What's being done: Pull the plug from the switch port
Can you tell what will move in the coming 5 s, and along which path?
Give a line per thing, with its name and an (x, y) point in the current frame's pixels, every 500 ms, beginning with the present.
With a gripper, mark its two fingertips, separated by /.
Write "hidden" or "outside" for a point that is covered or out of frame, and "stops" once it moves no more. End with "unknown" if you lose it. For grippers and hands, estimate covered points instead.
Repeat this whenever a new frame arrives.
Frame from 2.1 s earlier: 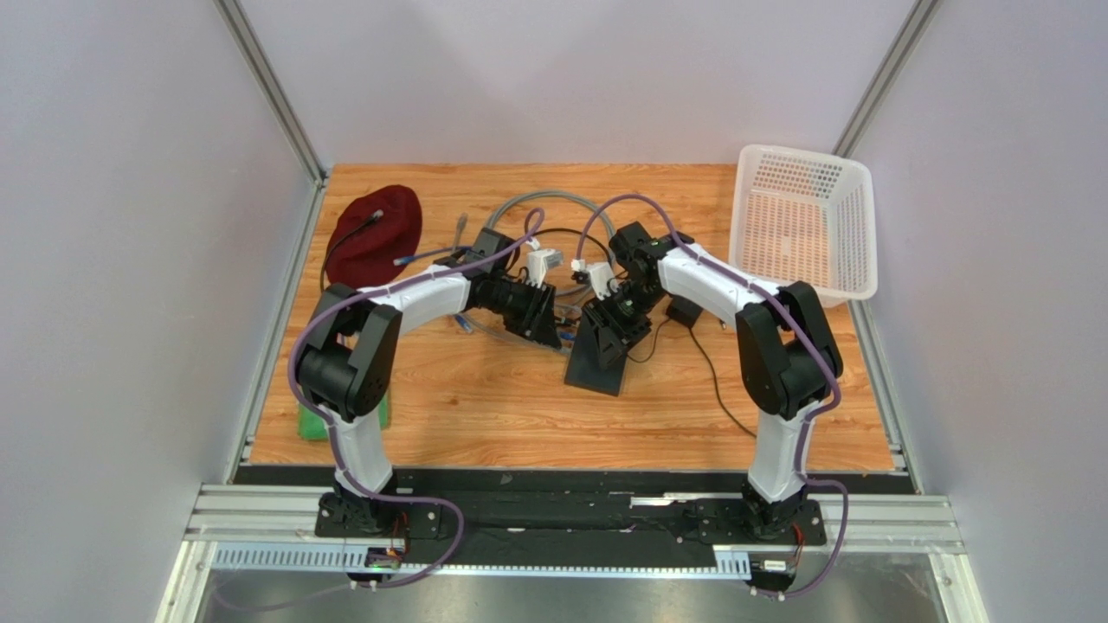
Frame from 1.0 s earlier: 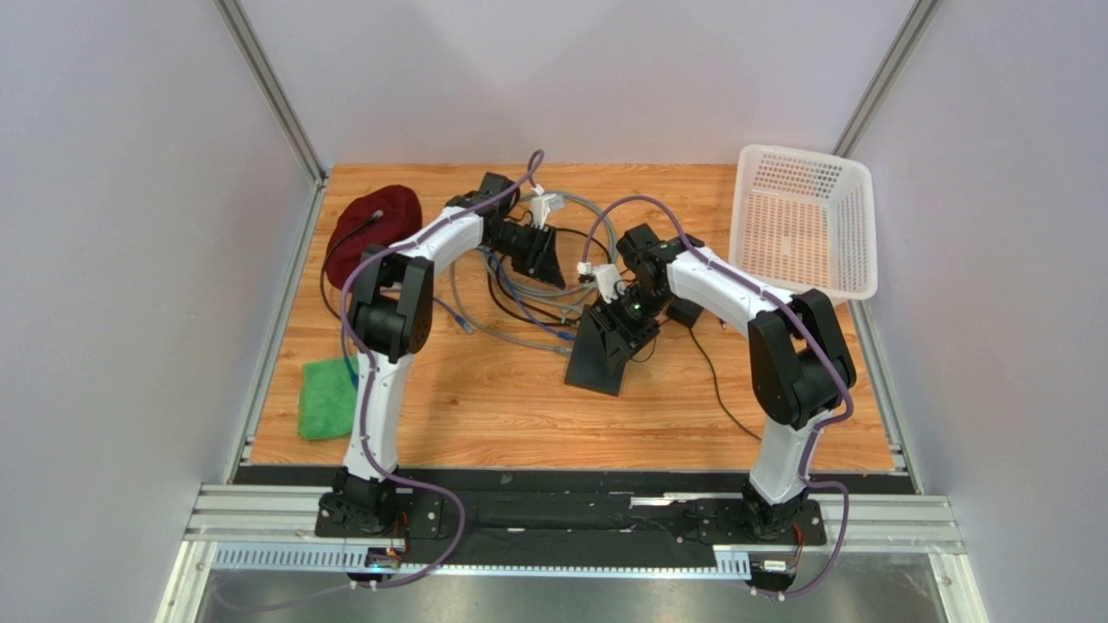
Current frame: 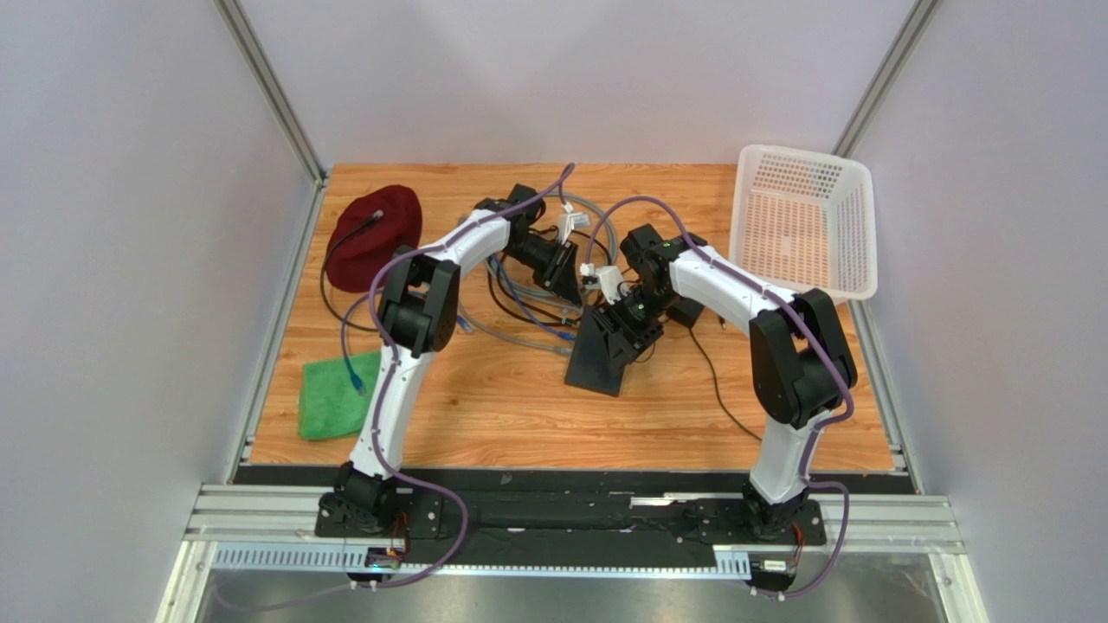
robot's left gripper: (580, 304)/(582, 305) (579, 308)/(582, 309) (581, 317)/(582, 318) (585, 327)/(585, 327) (583, 297)/(583, 297) (565, 264)/(574, 271) (581, 284)/(591, 292) (580, 277)/(580, 277) (551, 235)/(556, 239) (538, 334)/(541, 337) (572, 376)/(573, 378)
robot's right gripper: (613, 372)/(627, 361) (613, 372)/(627, 361) (614, 372)/(627, 361) (611, 362)/(625, 351) (614, 360)/(627, 348) (622, 334)/(639, 318) (663, 262)/(688, 247) (660, 277)/(685, 264) (657, 292)/(682, 278) (633, 342)/(647, 334) (637, 358)/(648, 354)

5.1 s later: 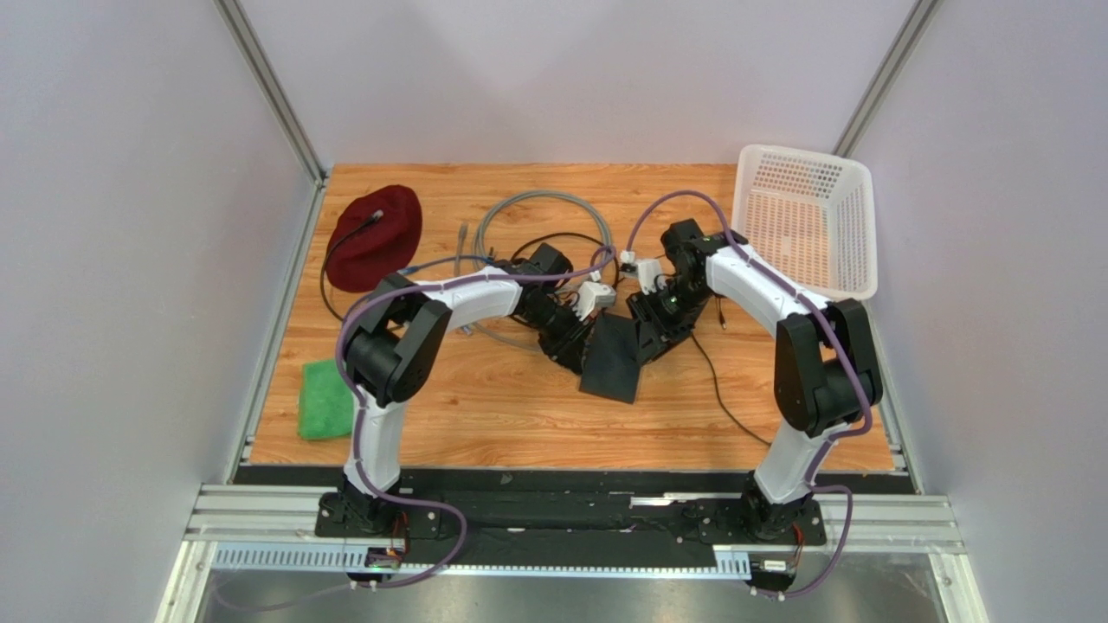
black network switch: (613, 358) (620, 355) (619, 356) (613, 369) (602, 386) stops
robot's left gripper: (580, 370)/(581, 372) (589, 329)/(590, 332) (551, 339)/(553, 341) (526, 318)/(528, 321) (524, 306)/(528, 311) (539, 304)/(543, 308) (533, 292)/(538, 296) (533, 289)/(538, 293) (546, 295)/(551, 300) (575, 309)/(580, 312) (574, 331)/(578, 332)
robot's right gripper: (641, 362)/(652, 358) (651, 365)/(663, 361) (635, 303)/(645, 298) (589, 327)/(595, 322) (615, 302)/(627, 293) (606, 369)/(621, 342) (606, 365)/(616, 346) (632, 340)/(633, 337) (668, 272)/(692, 256) (629, 380)/(637, 372) (613, 380)/(622, 373)

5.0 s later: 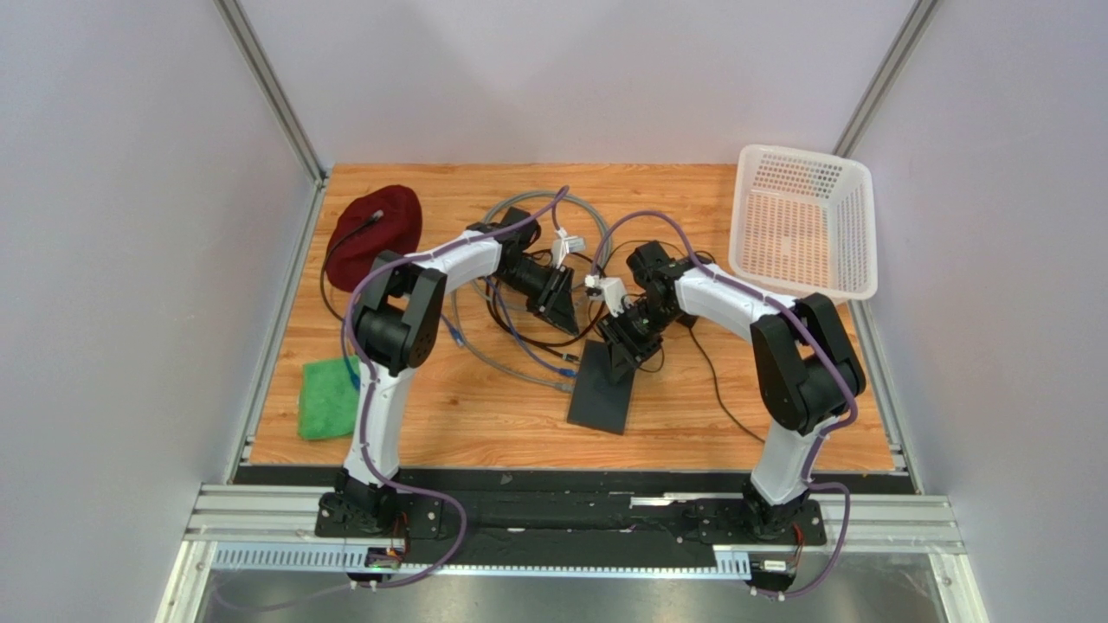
black ethernet cable: (483, 296) (483, 296) (483, 296) (483, 296) (483, 296) (483, 296) (483, 296) (483, 296) (480, 293) (476, 279) (474, 274)
robot's left gripper: (574, 331)/(578, 332) (574, 345)/(579, 346) (576, 354)/(580, 356) (574, 361)/(578, 363) (575, 364)/(578, 364) (577, 362)/(579, 362) (575, 364)/(578, 365) (571, 367)/(573, 368) (569, 352)/(571, 353) (566, 252)/(568, 253) (557, 246)/(564, 252)

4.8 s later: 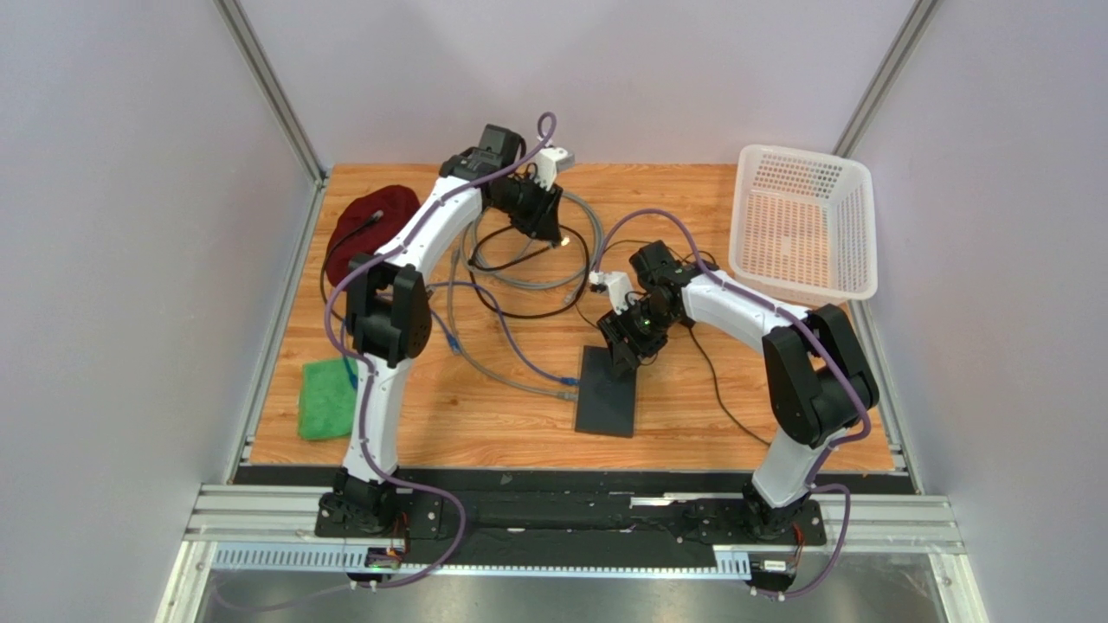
robot's left gripper: (556, 236)/(561, 239) (565, 269)/(569, 275) (576, 330)/(579, 335) (572, 355)/(576, 359) (571, 373)/(575, 374) (575, 380)/(578, 381) (579, 382)/(579, 382) (583, 378)/(583, 378) (585, 369)/(585, 369) (577, 379)/(577, 379) (581, 366)/(582, 366)

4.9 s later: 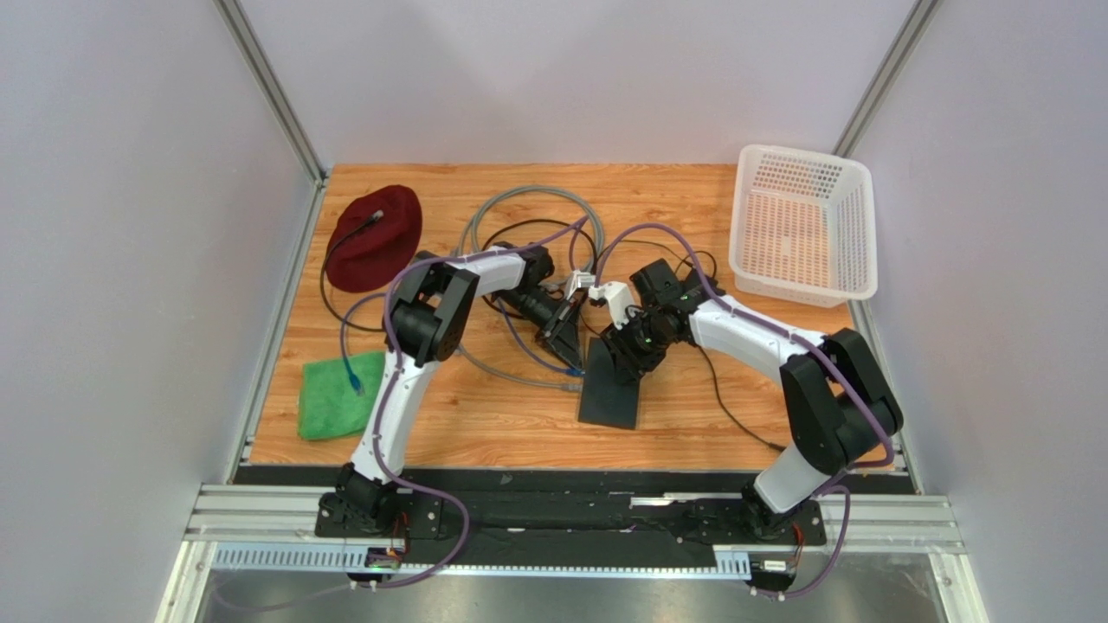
black network switch: (611, 382) (611, 382) (611, 385) (611, 386) (611, 386) (608, 386) (600, 387) (591, 388) stops
robot's left gripper: (580, 367)/(582, 367) (583, 364)/(585, 364) (581, 378)/(583, 377) (582, 377)/(582, 377) (581, 377)/(581, 377) (578, 375)/(578, 375) (569, 379)/(569, 379) (560, 375)/(560, 375) (559, 367)/(559, 367) (556, 372)/(556, 372) (546, 372)/(546, 372)

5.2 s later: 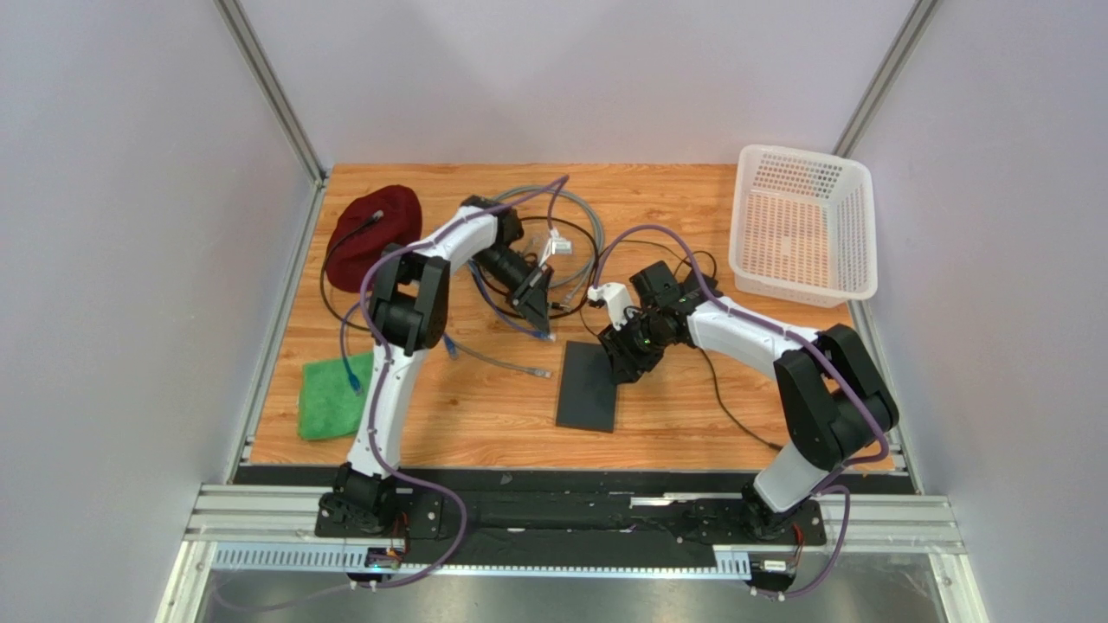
robot's left gripper: (548, 332)/(548, 332) (532, 247)/(536, 250) (524, 245)/(531, 253) (515, 329)/(524, 335) (517, 338)/(528, 343) (506, 362)/(516, 367) (502, 315)/(512, 323) (498, 168)/(529, 197) (458, 97)/(504, 124) (465, 161)/(508, 181) (466, 169)/(507, 188)
robot's right gripper: (615, 380)/(625, 369) (621, 378)/(631, 366) (617, 363)/(629, 347) (617, 352)/(633, 330) (636, 354)/(656, 332) (638, 353)/(660, 334) (634, 345)/(656, 326) (648, 197)/(693, 173) (652, 174)/(705, 161) (634, 212)/(683, 196) (619, 225)/(666, 204)

